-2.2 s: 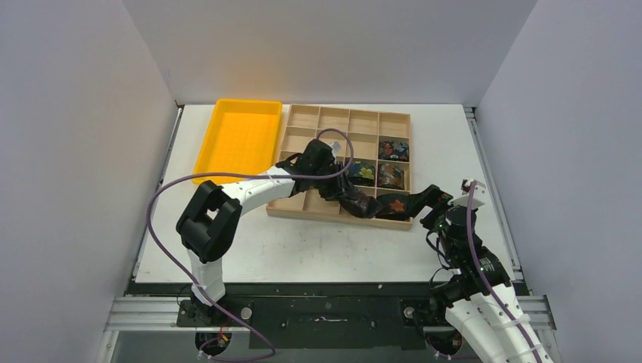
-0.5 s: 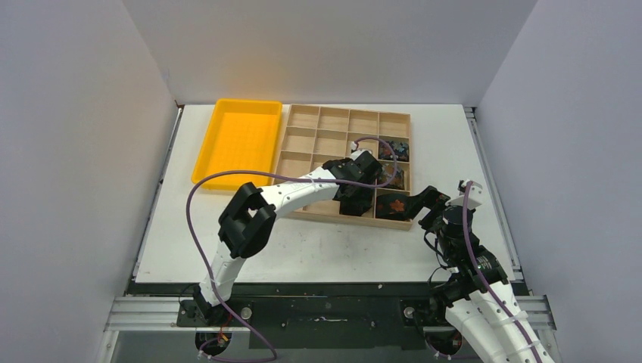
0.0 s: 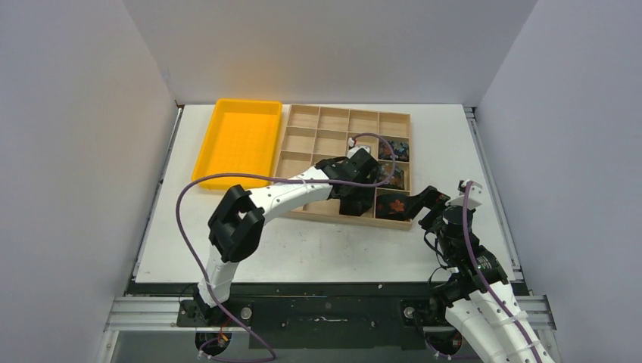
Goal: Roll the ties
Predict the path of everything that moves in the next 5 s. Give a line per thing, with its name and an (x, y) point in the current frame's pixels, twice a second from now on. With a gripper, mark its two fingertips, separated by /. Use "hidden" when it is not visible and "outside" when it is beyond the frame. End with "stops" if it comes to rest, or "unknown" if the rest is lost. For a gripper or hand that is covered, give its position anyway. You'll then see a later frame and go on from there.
robot's left gripper: (342, 196)/(366, 200) (337, 188)/(356, 192) (345, 189)/(352, 190) (352, 194)/(355, 195) (360, 201)/(363, 202) (355, 198)/(368, 201) (353, 199)/(355, 199) (356, 205)/(357, 205) (350, 203)/(356, 204) (327, 216)/(333, 218) (322, 221)/(327, 222)
robot's right gripper: (406, 199)/(434, 211) (406, 199)/(433, 211) (405, 199)/(432, 211) (404, 199)/(431, 211) (402, 200)/(430, 212) (398, 202)/(426, 212) (397, 202)/(425, 212) (397, 203)/(425, 212) (396, 209)/(412, 214) (393, 206)/(401, 209) (389, 191)/(398, 194)

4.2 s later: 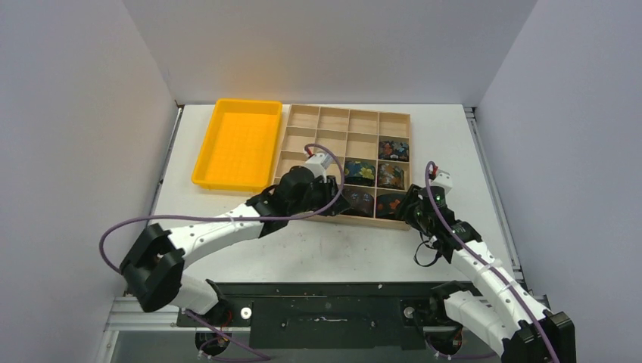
robot's left gripper: (343, 203)/(349, 204) (323, 221)/(329, 222) (318, 220)/(324, 221) (305, 223)/(309, 224) (304, 225)/(308, 226) (296, 222)/(306, 223) (274, 214)/(298, 212) (255, 217)/(282, 208) (238, 217)/(265, 200) (222, 200)/(251, 182) (217, 198)/(248, 183)
robot's right gripper: (397, 207)/(409, 211) (389, 208)/(397, 210) (386, 169)/(394, 172) (384, 175)/(390, 177) (392, 175)/(398, 178) (381, 155)/(405, 163) (402, 171)/(427, 183) (389, 180)/(413, 191) (393, 187)/(417, 193) (392, 174)/(418, 177) (391, 172)/(413, 180)

